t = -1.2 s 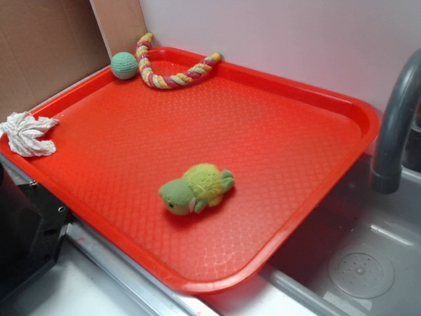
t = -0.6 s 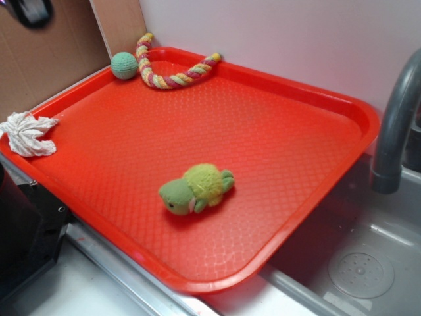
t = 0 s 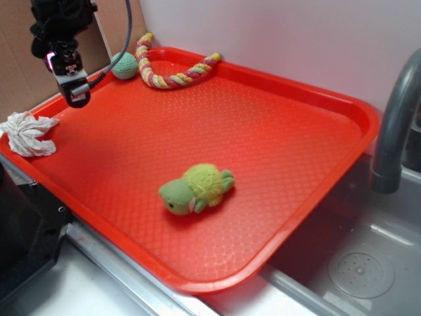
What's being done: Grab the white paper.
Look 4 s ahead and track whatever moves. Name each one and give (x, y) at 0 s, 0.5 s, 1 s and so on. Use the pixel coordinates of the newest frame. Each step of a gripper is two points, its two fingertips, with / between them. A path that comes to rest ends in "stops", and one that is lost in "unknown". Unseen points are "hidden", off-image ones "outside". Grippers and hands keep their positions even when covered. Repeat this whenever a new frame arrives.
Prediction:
crumpled white paper: (28, 134) (28, 134) (28, 135) (28, 136) (39, 129) (65, 109) (88, 90) (92, 53) (93, 24)
black robot gripper: (80, 104)/(66, 85) (75, 110)/(62, 91) (55, 137)/(43, 118) (41, 156)/(30, 140) (52, 148)/(44, 138) (82, 122)/(72, 114) (108, 99)/(96, 93) (114, 58)/(101, 53) (118, 25)/(105, 22)

